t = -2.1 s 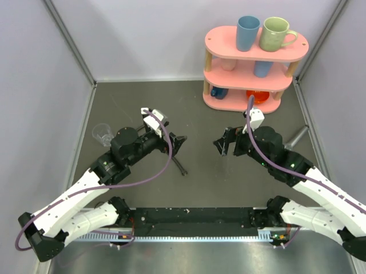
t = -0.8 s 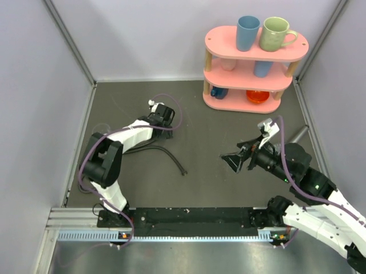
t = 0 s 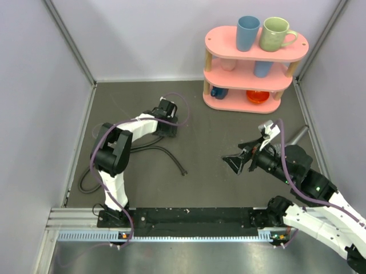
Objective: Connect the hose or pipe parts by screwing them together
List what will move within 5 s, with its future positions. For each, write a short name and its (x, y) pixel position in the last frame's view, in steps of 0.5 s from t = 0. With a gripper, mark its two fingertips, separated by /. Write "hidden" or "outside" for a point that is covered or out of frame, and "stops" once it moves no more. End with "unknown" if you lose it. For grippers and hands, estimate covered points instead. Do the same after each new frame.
dark flexible shower hose: (131, 159) (138, 160) (155, 161) stops
grey shower head: (287, 148) (287, 148) (287, 148) (287, 148) (287, 148) (287, 148) (287, 148) (287, 148) (285, 147) (278, 147) (262, 149)
robot's left gripper: (161, 135)/(173, 136) (193, 143)/(199, 145) (203, 140)/(215, 144) (142, 125)/(155, 120) (144, 140)/(155, 135) (145, 141)/(156, 136) (148, 141)/(158, 136) (148, 141)/(159, 136) (149, 141)/(159, 137) (149, 140)/(159, 137) (179, 147)/(190, 147)
robot's right gripper: (223, 156)/(238, 145) (224, 152)/(241, 143) (222, 154)/(238, 145) (196, 154)/(205, 145) (176, 154)/(182, 147) (186, 145)/(194, 140) (272, 122)/(289, 131) (289, 129)/(303, 140) (291, 134)/(300, 142) (291, 137)/(294, 140) (266, 138)/(268, 143)

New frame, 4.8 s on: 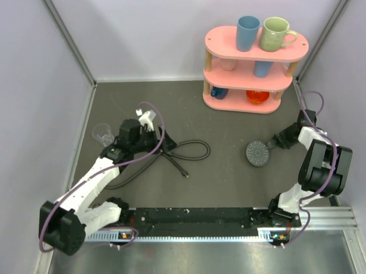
grey shower head: (266, 150) (252, 147) (250, 145) (245, 143) (213, 138) (201, 150) (196, 155) (196, 143) (193, 136) (188, 130) (171, 123)
robot's left gripper: (167, 146)/(178, 145) (205, 147)/(217, 150) (226, 141)/(238, 146) (231, 143)/(232, 143) (199, 137)/(201, 138) (183, 149)/(186, 150) (183, 151)/(185, 152) (181, 139)/(190, 143) (181, 133)/(188, 135) (183, 131)/(188, 132) (179, 131)/(182, 131)
robot's right gripper: (274, 139)/(276, 144) (257, 136)/(258, 141) (255, 135)/(256, 139) (253, 132)/(254, 138) (239, 119)/(251, 120) (210, 154)/(215, 134) (208, 162)/(211, 146) (205, 152)/(208, 146) (200, 148)/(203, 143) (194, 145)/(198, 140) (189, 147)/(195, 137)

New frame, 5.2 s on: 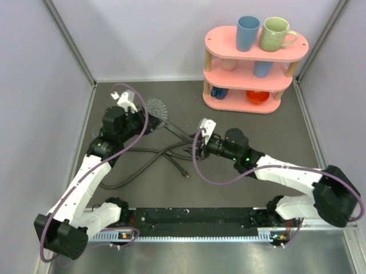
grey shower head: (164, 120) (140, 124) (133, 126) (133, 126) (135, 127) (141, 127) (151, 127) (154, 126) stops
robot's left gripper: (158, 121)/(161, 120) (132, 128)/(135, 126) (123, 129)/(127, 127) (125, 129)/(129, 127) (127, 130)/(130, 127) (133, 129)/(136, 127) (144, 129)/(146, 127) (147, 128)/(149, 126) (148, 130)/(150, 128) stops
robot's right gripper: (183, 148)/(189, 136) (171, 149)/(176, 142) (169, 157)/(173, 151) (169, 155)/(172, 150) (170, 156)/(173, 152) (174, 156)/(174, 155) (188, 147)/(188, 146) (198, 147)/(198, 146) (195, 150)/(195, 149) (194, 149)/(194, 148) (191, 150)/(191, 150)

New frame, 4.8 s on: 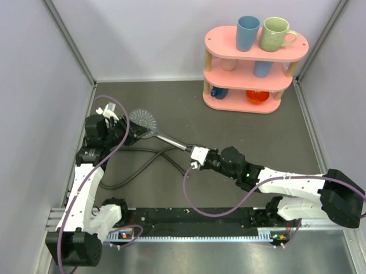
grey shower head: (153, 130) (154, 127) (155, 124) (161, 125) (164, 127) (166, 126) (167, 126) (166, 126) (167, 126) (167, 124) (165, 127)
robot's left gripper: (148, 132)/(150, 130) (149, 129)/(151, 127) (151, 125)/(152, 124) (157, 125)/(159, 126) (161, 125)/(162, 127) (162, 125)/(163, 127) (162, 124)/(164, 124) (163, 125)/(165, 126) (164, 125)/(165, 126) (163, 123)/(164, 124) (164, 130)/(165, 130)
robot's right gripper: (192, 150)/(192, 149) (191, 149)/(192, 149) (193, 146)/(193, 145) (194, 151)/(194, 150) (194, 157)/(194, 156) (196, 158)/(195, 157) (196, 156)/(196, 153) (195, 152)/(195, 151) (198, 151)/(198, 150) (200, 149)/(199, 146) (200, 144)/(206, 132)

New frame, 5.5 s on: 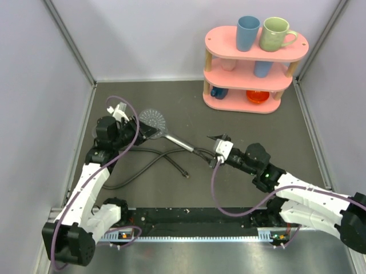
grey shower head: (162, 130) (160, 132) (160, 132) (158, 129) (161, 127) (163, 131) (153, 125) (147, 132) (146, 133) (151, 131) (157, 129)
robot's left gripper: (156, 131)/(158, 129) (153, 134)/(156, 132) (153, 135)/(155, 132) (153, 132)/(155, 130) (157, 128)/(158, 129) (158, 130)/(160, 131) (148, 126)/(151, 125) (138, 136)/(140, 133) (140, 137)/(142, 133) (145, 135)/(147, 133) (153, 129)/(155, 129)
robot's right gripper: (200, 152)/(207, 137) (195, 160)/(199, 146) (193, 153)/(196, 147) (193, 149)/(194, 146) (195, 150)/(195, 147) (195, 156)/(196, 151) (190, 156)/(196, 141) (188, 158)/(192, 144) (182, 155)/(184, 146) (186, 149)/(186, 147) (190, 152)/(190, 150)

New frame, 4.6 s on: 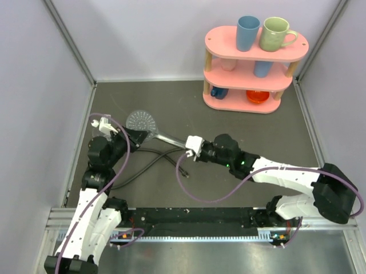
grey shower head: (153, 131) (158, 129) (153, 132) (150, 134) (148, 131) (155, 130) (153, 128) (143, 131) (143, 137) (144, 136) (150, 131)
robot's left gripper: (148, 133)/(150, 131) (153, 129)/(155, 129) (147, 134)/(149, 131) (143, 137)/(145, 134) (142, 135)/(144, 133) (151, 130)/(153, 131) (149, 129)/(150, 128) (136, 134)/(138, 131) (136, 142)/(137, 138) (138, 140)/(140, 137) (146, 133)/(148, 133)
robot's right gripper: (187, 148)/(188, 147) (190, 154)/(190, 152) (186, 162)/(192, 143) (185, 157)/(190, 144) (183, 150)/(184, 147) (188, 154)/(188, 151) (190, 162)/(192, 148) (182, 159)/(188, 144) (182, 152)/(183, 147) (183, 150)/(184, 148) (188, 153)/(189, 151)

